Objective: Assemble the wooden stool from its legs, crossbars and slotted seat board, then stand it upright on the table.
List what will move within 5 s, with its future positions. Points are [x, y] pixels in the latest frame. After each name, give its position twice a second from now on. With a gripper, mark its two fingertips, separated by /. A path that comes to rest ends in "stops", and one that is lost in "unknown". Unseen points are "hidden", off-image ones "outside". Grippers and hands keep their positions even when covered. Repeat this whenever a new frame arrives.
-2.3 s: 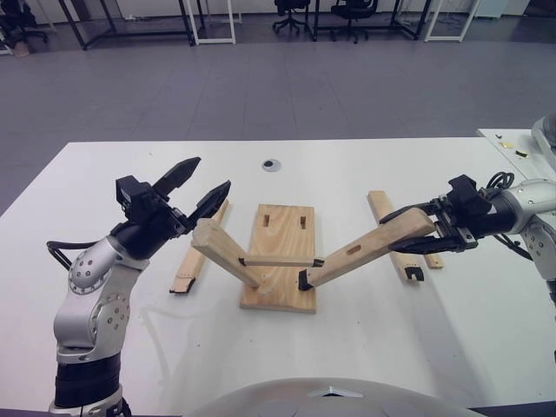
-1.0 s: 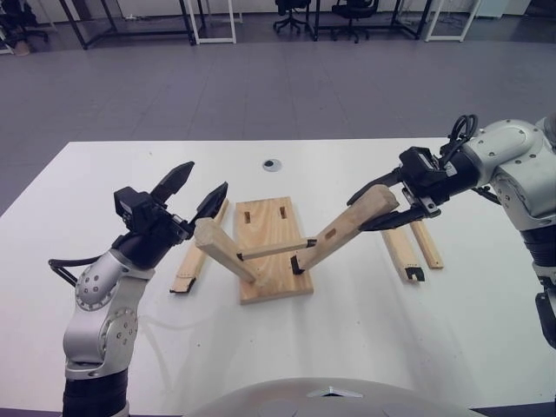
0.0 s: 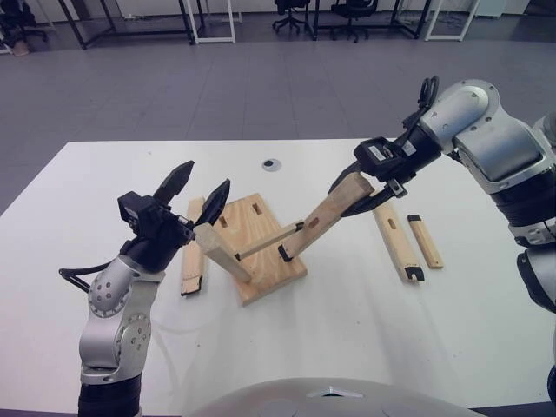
slotted wooden seat board: [255, 248] [255, 258] [241, 264] [240, 274] [239, 281] [241, 282] [240, 280] [237, 275] [236, 276] [236, 276] [248, 257]
wooden stool leg: [222, 254] [218, 270] [207, 284] [207, 297] [205, 307] [207, 308] [199, 301] [186, 288] [185, 287] [184, 286] [225, 264]
wooden stool leg: [327, 216] [321, 222] [311, 225] [312, 231] [310, 238] [309, 242] [303, 245] [294, 248] [291, 247] [289, 247] [303, 215]
short wooden crossbar: [269, 241] [269, 255] [260, 263] [260, 273] [259, 280] [261, 280] [256, 278] [244, 275] [242, 274] [240, 274] [266, 245]
wooden stool leg: [195, 247] [195, 247] [186, 250] [180, 253] [176, 255] [176, 255] [176, 255] [176, 255] [175, 256] stops
left gripper: [194, 161]/[229, 179] [191, 161]/[228, 179] [189, 161]/[228, 176] [187, 175]/[224, 187] [195, 204]/[229, 213] [212, 218]/[244, 228] [214, 221]/[245, 231] [207, 216]/[237, 226] [208, 216]/[239, 226] [210, 215]/[240, 225] [241, 202]/[268, 217]
right gripper: [340, 216]/[328, 193] [335, 217]/[322, 195] [325, 219]/[310, 197] [327, 225]/[311, 203] [326, 233]/[309, 210] [321, 242]/[305, 219] [308, 250]/[296, 226] [289, 257]/[284, 231] [282, 258]/[276, 220] [275, 259]/[269, 209] [268, 169]/[269, 119]

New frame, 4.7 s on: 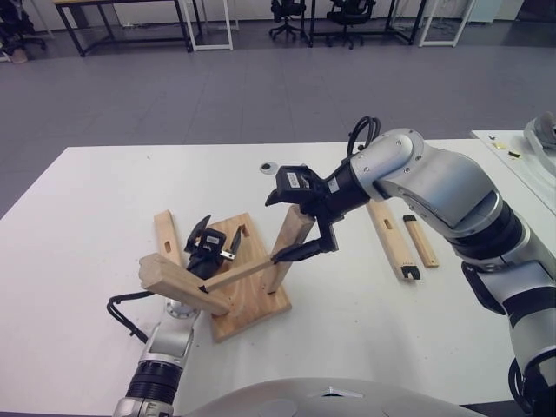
slotted wooden seat board: [235, 276] [248, 257] [248, 257] [248, 257] [246, 252] [244, 245] [235, 251] [232, 254] [242, 248] [264, 239] [292, 236]
wooden stool leg: [183, 286] [226, 264] [228, 263] [227, 263] [223, 259] [218, 248] [194, 253] [181, 258] [224, 247] [301, 221] [358, 196]
wooden stool leg: [288, 247] [304, 215] [305, 214] [304, 214] [299, 210] [296, 205] [284, 219] [279, 227] [294, 208] [311, 176] [312, 159]
short wooden crossbar: [239, 274] [267, 244] [270, 243] [269, 243] [264, 239] [260, 232] [242, 242] [233, 250] [261, 231] [304, 200] [331, 183]
left gripper: [210, 215]/[241, 225] [224, 180]/[255, 195] [182, 123]/[222, 141] [255, 79]/[297, 101] [264, 142]/[299, 167] [243, 54]/[275, 57] [196, 53]/[229, 48] [169, 74]/[204, 69] [165, 75]/[203, 73] [151, 77]/[190, 76] [158, 90]/[195, 89]
right gripper: [272, 259]/[266, 204] [273, 159]/[287, 118] [288, 132]/[330, 116] [315, 137]/[359, 124] [327, 140]/[371, 129] [310, 141]/[352, 134] [279, 147]/[316, 140] [268, 165]/[299, 154] [301, 173]/[330, 162] [332, 161]/[369, 151] [344, 176]/[382, 157]

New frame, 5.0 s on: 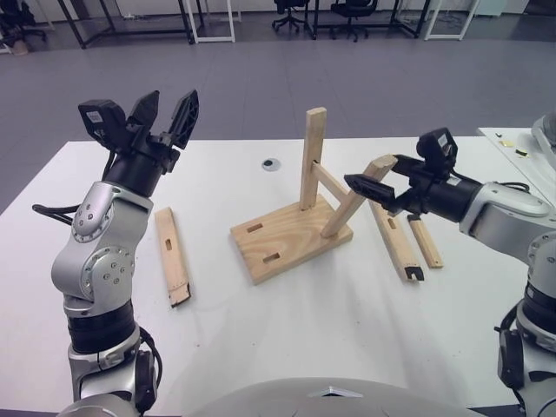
slotted wooden seat board: [292, 236] [332, 229] [344, 228] stops
wooden stool leg: [358, 196] [387, 157] stops
wooden stool leg: [312, 159] [318, 148] [322, 149] stops
short wooden crossbar: [331, 183] [351, 159] [355, 157] stops
short wooden crossbar: [425, 242] [425, 242] [425, 242] [425, 242] hidden hidden hidden [330, 60] [314, 72] [298, 84] [281, 101]
left gripper: [158, 90]/[195, 89] [165, 101]/[201, 98] [167, 139]/[196, 129] [176, 162]/[205, 153] [208, 111]/[233, 104] [240, 60]/[261, 54] [276, 15]/[293, 12] [316, 3]/[329, 6] [295, 16]/[308, 20] [275, 30]/[288, 35] [247, 55]/[264, 61]
right gripper: [344, 176]/[382, 157] [409, 131]/[453, 122] [443, 189]/[488, 175] [400, 233]/[432, 230] [412, 150]/[441, 148] [423, 67]/[450, 66] [409, 11]/[433, 7] [312, 57]/[333, 39] [299, 75]/[319, 58] [286, 93]/[305, 77] [299, 99]/[322, 85]

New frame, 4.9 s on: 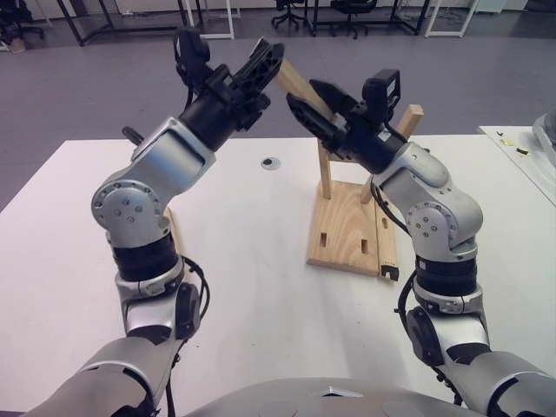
short wooden crossbar: [300, 88] [204, 152] [149, 228] [152, 227] [154, 226] [151, 225] [156, 227] [157, 228] [160, 220] [165, 221] [158, 222]
left gripper: [265, 39]/[282, 45] [177, 120]/[190, 125] [138, 203]/[147, 205] [139, 203]/[148, 204] [140, 203]/[149, 204] [135, 202]/[143, 202] [140, 204]/[149, 205] [141, 205]/[149, 206] [142, 196]/[152, 197] [148, 197]/[157, 198] [139, 200]/[149, 201]
right gripper: [287, 95]/[309, 80] [347, 116]/[373, 108] [377, 175]/[404, 182] [373, 163]/[400, 169] [370, 151]/[396, 155] [367, 149]/[393, 152] [367, 148]/[393, 151] [367, 147]/[394, 150] [361, 148]/[387, 151] stops

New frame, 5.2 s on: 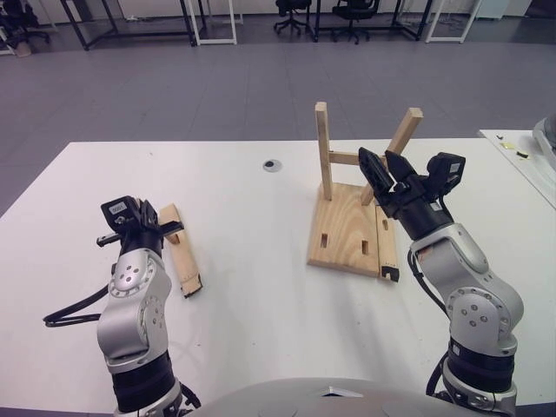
wooden stool leg: [181, 250] [183, 250] [184, 251] [181, 252] [179, 254] [179, 254] [180, 252] [181, 251] [181, 249] [187, 212] [230, 124]
short wooden crossbar: [156, 222] [161, 223] [164, 225] [163, 226] [162, 226] [163, 226] [165, 225] [166, 225] [166, 224] [168, 186] [185, 96]
left gripper: [137, 199]/[147, 201] [143, 201]/[152, 202] [146, 203]/[155, 204] [145, 206]/[154, 207] [146, 207]/[156, 209] [151, 207]/[160, 208] [162, 235]/[182, 236] [164, 249]/[186, 250] [163, 257]/[185, 259] [167, 227]/[190, 231] [201, 156]/[222, 162]
right gripper: [361, 148]/[386, 150] [360, 145]/[386, 148] [359, 144]/[385, 147] [357, 147]/[382, 150] [352, 150]/[377, 153] [346, 154]/[371, 158] [346, 154]/[371, 159] [346, 155]/[371, 160] [346, 156]/[370, 162] [351, 148]/[375, 155] [369, 91]/[375, 109]

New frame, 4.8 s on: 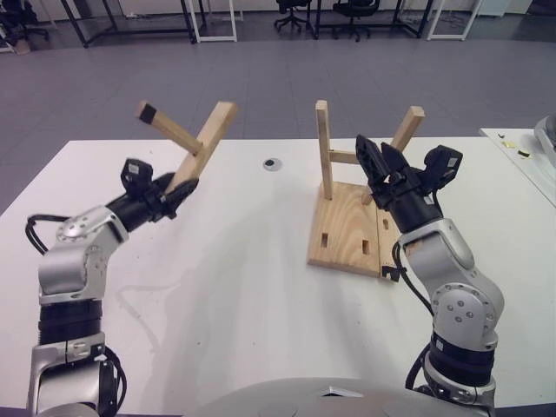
slotted wooden seat board: [345, 228] [345, 228] [345, 228] [345, 228] [345, 228] [345, 228] [345, 228] [345, 228] [344, 230] [341, 237] [336, 239]
wooden stool leg: [391, 155] [391, 155] [391, 155] [391, 155] [391, 155] [391, 155] [391, 155] [391, 155] [392, 158] [397, 166] [390, 167]
wooden stool leg: [196, 157] [281, 74] [302, 94] [323, 115] [343, 136] [388, 177] [393, 197] [390, 200] [391, 204] [394, 224] [386, 228]
short wooden crossbar: [170, 129] [206, 48] [233, 75] [261, 102] [288, 129] [335, 181] [344, 202] [341, 206] [342, 207] [345, 218] [336, 224]
left gripper: [175, 173]/[198, 180] [242, 130]/[259, 136] [249, 161]/[262, 167] [256, 191]/[265, 198] [263, 222]/[268, 228] [261, 241]/[268, 249] [261, 243]/[268, 252] [261, 240]/[268, 249] [260, 239]/[266, 248] [261, 244]/[267, 252] [264, 241]/[271, 249]
right gripper: [359, 135]/[382, 142] [385, 26]/[364, 59] [372, 47]/[361, 67] [360, 68]/[359, 75] [347, 89]/[356, 83] [383, 156]/[386, 139] [385, 182]/[387, 163] [383, 186]/[384, 167] [385, 190]/[387, 171] [392, 213]/[395, 193] [382, 222]/[385, 200]

